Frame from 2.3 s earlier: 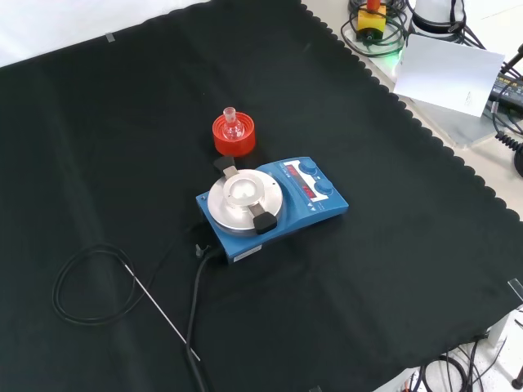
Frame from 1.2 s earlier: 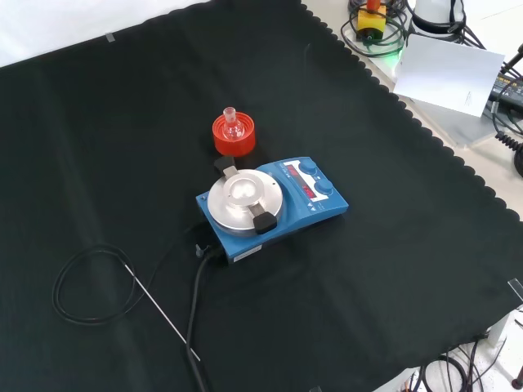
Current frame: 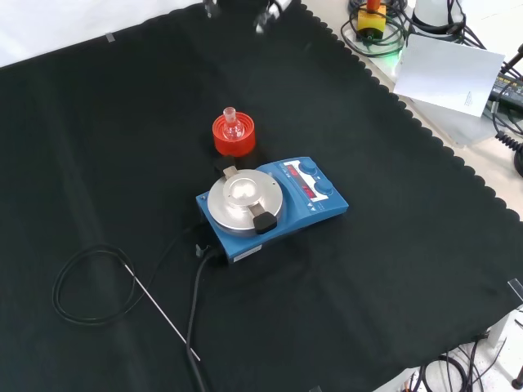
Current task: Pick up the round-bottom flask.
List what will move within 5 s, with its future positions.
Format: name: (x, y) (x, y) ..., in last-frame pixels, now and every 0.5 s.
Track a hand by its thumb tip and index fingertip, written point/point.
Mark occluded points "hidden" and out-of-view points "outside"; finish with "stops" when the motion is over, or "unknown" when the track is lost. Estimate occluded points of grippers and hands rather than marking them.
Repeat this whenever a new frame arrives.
white five-fingered robot hand: (259, 31)/(211, 16) (260, 71)/(212, 58) (261, 106)/(213, 96) (255, 121)/(210, 112) (243, 119)/(202, 109) (239, 118)/(203, 109) (237, 120)/(206, 113) (236, 119)/(211, 113) (234, 118)/(216, 113) (233, 122)/(213, 116) (233, 129)/(203, 121)

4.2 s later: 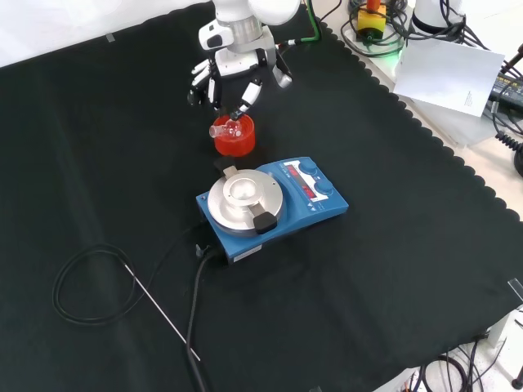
white five-fingered robot hand: (233, 118)/(218, 113) (233, 125)/(209, 118) (233, 132)/(199, 122) (233, 137)/(200, 129) (232, 138)/(206, 130) (232, 137)/(207, 129) (232, 136)/(208, 128) (232, 136)/(208, 128) (232, 139)/(205, 132) (232, 140)/(205, 134) (235, 138)/(211, 133)

